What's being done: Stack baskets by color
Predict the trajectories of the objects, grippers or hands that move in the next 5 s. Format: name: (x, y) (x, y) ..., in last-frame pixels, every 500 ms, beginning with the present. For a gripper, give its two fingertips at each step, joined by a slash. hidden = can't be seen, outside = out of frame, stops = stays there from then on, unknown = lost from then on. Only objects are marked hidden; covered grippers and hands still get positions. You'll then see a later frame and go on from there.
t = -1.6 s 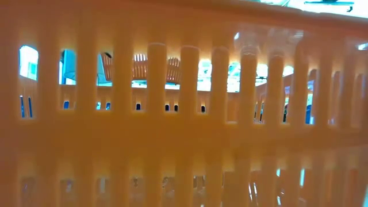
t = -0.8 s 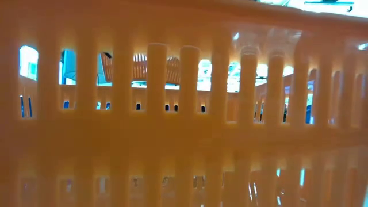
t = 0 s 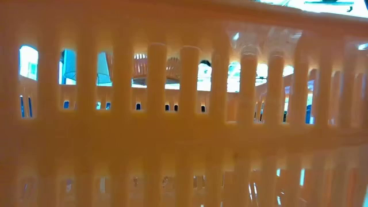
orange slotted basket: (147, 63) (157, 63) (166, 63) (177, 64) (190, 73) (203, 81) (210, 90) (215, 98) (219, 105) hidden hidden
right gripper: (185, 62)/(198, 69) (193, 61)/(204, 66) (202, 60)/(209, 63) (209, 60)/(214, 62) (216, 67)/(221, 69) (222, 74)/(227, 76) (224, 82)/(229, 83) (225, 89)/(231, 91) (226, 96)/(232, 97) (225, 100)/(231, 101) (224, 103)/(230, 105)

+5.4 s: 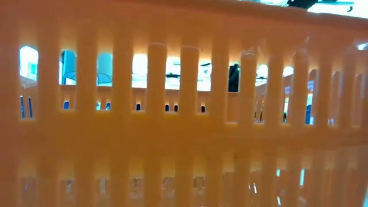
right gripper: (224, 106)/(229, 108) (219, 106)/(232, 108) (218, 105)/(232, 108) (220, 102)/(235, 104) (216, 84)/(231, 86) (205, 75)/(237, 73) (202, 65)/(231, 64) (199, 55)/(225, 56) (199, 74)/(221, 75) (198, 96)/(217, 98) (194, 102)/(213, 105)

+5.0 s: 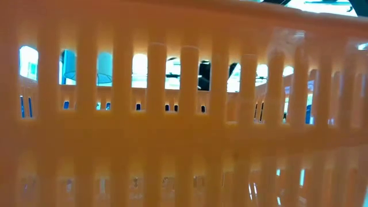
black slotted basket: (171, 109) (171, 109) (171, 109) (175, 105) (182, 89) (181, 69) (174, 70) (172, 83) (171, 102) (171, 109) (171, 109)
right gripper: (194, 102)/(213, 105) (196, 104)/(209, 106) (198, 104)/(206, 106) (201, 99)/(206, 100) (205, 84)/(210, 85) (210, 68)/(215, 70) (208, 66)/(212, 67) (203, 77)/(208, 78) (198, 91)/(205, 93) (190, 90)/(202, 92) outside

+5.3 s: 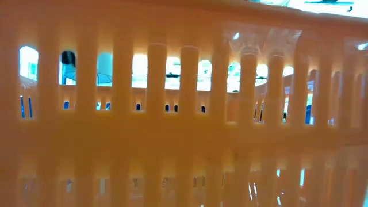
blue slotted basket: (60, 112) (60, 112) (60, 112) (60, 112) (60, 112) (62, 109) (66, 97) (69, 76) (66, 64) (71, 72) (76, 83)
left gripper: (65, 64)/(76, 67) (37, 87)/(58, 89) (31, 98)/(53, 96) (37, 101)/(52, 99) (43, 101)/(49, 100) (45, 98)/(49, 97) (47, 85)/(51, 84) (51, 67)/(55, 66) (51, 52)/(56, 51) (60, 59)/(65, 58) (67, 71)/(72, 70)

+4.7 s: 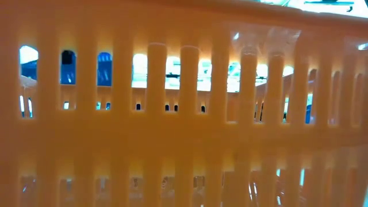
blue slotted basket: (74, 78) (77, 86) (72, 85) (72, 82) (72, 80) (75, 75) (84, 68) (88, 63) (102, 67) (134, 74) (168, 82)
left gripper: (64, 64)/(70, 64) (69, 75)/(74, 75) (60, 75)/(65, 75) (58, 72)/(63, 71) (59, 70)/(64, 69) (64, 65)/(69, 64) (77, 53)/(82, 53) (81, 47)/(86, 46) (80, 41)/(93, 41) outside outside
right gripper: outside (125, 58)/(133, 66) (122, 46)/(132, 52) (120, 45)/(131, 52) (121, 46)/(133, 54) (124, 50)/(137, 58) (129, 54)/(137, 60) (132, 56)/(136, 59) (143, 56)/(148, 59) (169, 60)/(173, 62) (197, 64)/(201, 66)

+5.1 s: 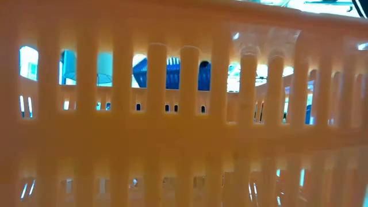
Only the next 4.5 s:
blue slotted basket: (175, 83) (174, 93) (172, 103) (171, 106) stops
right gripper: (202, 65)/(207, 67) (196, 60)/(207, 63) (189, 55)/(206, 59) (204, 48)/(223, 51) (256, 54)/(275, 57) (287, 70)/(310, 72) (317, 92)/(339, 93) (318, 97)/(335, 98) (319, 98)/(329, 99) (319, 99)/(326, 101)

